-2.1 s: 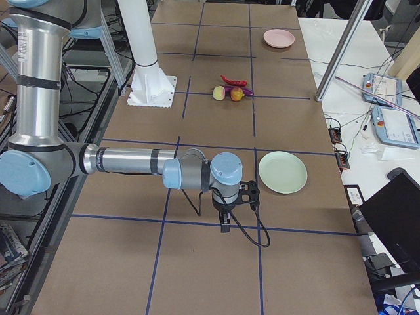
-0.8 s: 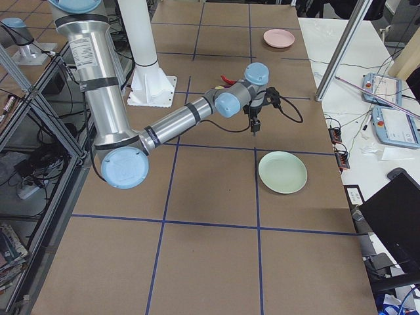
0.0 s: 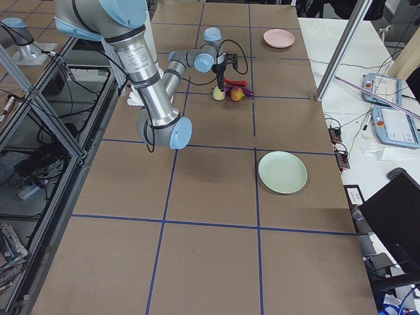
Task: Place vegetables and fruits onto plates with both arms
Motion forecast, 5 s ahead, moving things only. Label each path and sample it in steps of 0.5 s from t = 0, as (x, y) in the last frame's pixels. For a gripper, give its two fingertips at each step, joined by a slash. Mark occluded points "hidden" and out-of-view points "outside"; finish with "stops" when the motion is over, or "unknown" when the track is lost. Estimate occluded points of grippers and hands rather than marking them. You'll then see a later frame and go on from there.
yellow peach: (219, 93) (219, 93) (219, 93) (219, 93) (221, 88) (231, 88) (251, 117) (272, 145) (279, 165) (274, 176) (274, 177)
robot's right gripper: (222, 80)/(223, 91) (222, 80)/(222, 89) (222, 86)/(222, 95) (220, 90)/(221, 98) (220, 86)/(221, 93) (232, 76)/(233, 84) (261, 94)/(265, 103) (280, 136)/(288, 147) (277, 161)/(285, 173) (272, 170)/(280, 183) (278, 168)/(286, 184)

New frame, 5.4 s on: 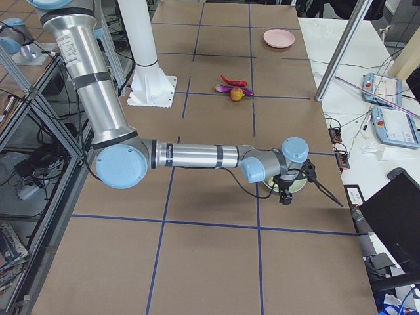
purple eggplant: (236, 91) (236, 91) (236, 91) (236, 91) (236, 91) (238, 87) (245, 75) (257, 59) (274, 41) (279, 37) (285, 33)
robot's left gripper: outside (243, 1)/(240, 6) (240, 32)/(237, 37) (232, 59)/(231, 66) (223, 80)/(223, 88) (221, 86)/(221, 94) (225, 86)/(225, 89) (242, 61)/(243, 63) (265, 40)/(268, 42) (273, 34)/(275, 36) (272, 31)/(274, 35)
robot's right gripper: (275, 180)/(282, 199) (249, 194)/(253, 216) (238, 191)/(240, 213) (236, 192)/(238, 213) (235, 192)/(237, 214) (235, 192)/(237, 213) (235, 192)/(237, 214) (235, 192)/(237, 214) (232, 194)/(234, 215) stops

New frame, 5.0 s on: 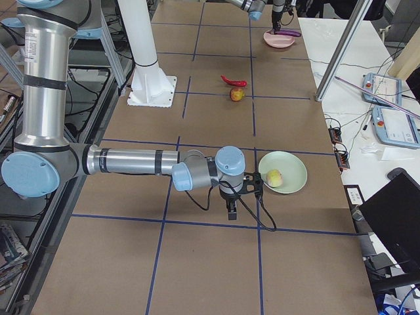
red-yellow pomegranate: (236, 94) (236, 94) (236, 94) (236, 94) (236, 94) (236, 94) (236, 94) (239, 93) (242, 92) (245, 91) (276, 110)
robot's left gripper: (272, 31)/(274, 35) (270, 21)/(272, 27) (266, 14)/(266, 20) (262, 11)/(262, 18) (261, 14)/(260, 20) (260, 15)/(260, 22) (260, 16)/(260, 22) (260, 16)/(260, 22) (260, 16)/(259, 22) (259, 17)/(259, 24) (258, 20)/(258, 27)
robot's right gripper: (231, 193)/(232, 215) (232, 190)/(233, 212) (242, 161)/(246, 181) (250, 124)/(255, 141) (247, 94)/(250, 107) (242, 80)/(243, 90) (241, 80)/(241, 88) (238, 88)/(238, 96) (235, 92)/(236, 99) (246, 90)/(247, 97) (273, 109)/(278, 117)

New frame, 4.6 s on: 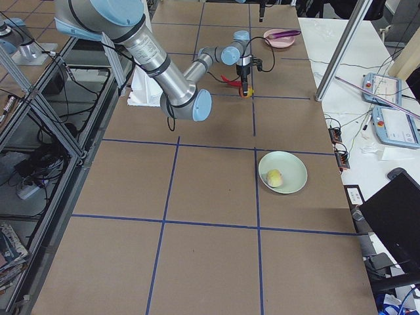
red-yellow pomegranate: (245, 91) (277, 114) (283, 142) (285, 157) stops
red chili pepper: (234, 82) (234, 82) (234, 82) (234, 82) (234, 82) (234, 82) (234, 82) (234, 82) (234, 83) (241, 76) (257, 58)
robot's left gripper: (259, 18)/(259, 24) (258, 20)/(258, 27) (257, 21)/(257, 28) (257, 22)/(257, 29) (257, 24)/(256, 31) (252, 39)/(251, 45) (245, 56)/(245, 63) (237, 75)/(237, 83) (236, 82)/(236, 90) (238, 84)/(238, 87) (258, 63)/(259, 66)
robot's right gripper: (250, 91)/(251, 98) (276, 113)/(282, 121) (282, 146)/(290, 156) (280, 155)/(288, 166) (289, 150)/(296, 165) (274, 161)/(279, 179) (235, 187)/(239, 208) (228, 190)/(231, 212) (227, 191)/(231, 212) (227, 191)/(231, 213) (224, 193)/(228, 215)

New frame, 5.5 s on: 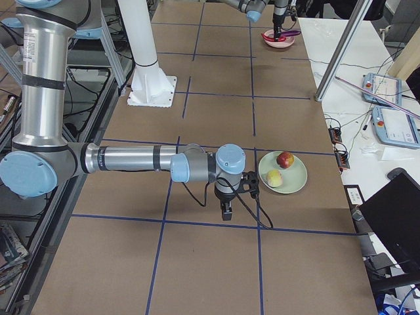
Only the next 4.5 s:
robot's left gripper: (275, 37)/(276, 40) (275, 36)/(276, 39) (276, 32)/(276, 39) (271, 22)/(270, 28) (262, 14)/(261, 18) (246, 3)/(244, 8) outside outside stops
robot's right gripper: (222, 194)/(225, 216) (222, 194)/(225, 216) (221, 195)/(224, 217) (218, 200)/(221, 222) (217, 200)/(219, 224) (217, 201)/(218, 225) (217, 201)/(218, 225) (217, 202)/(218, 225) (215, 203)/(216, 226) (214, 203)/(215, 227)

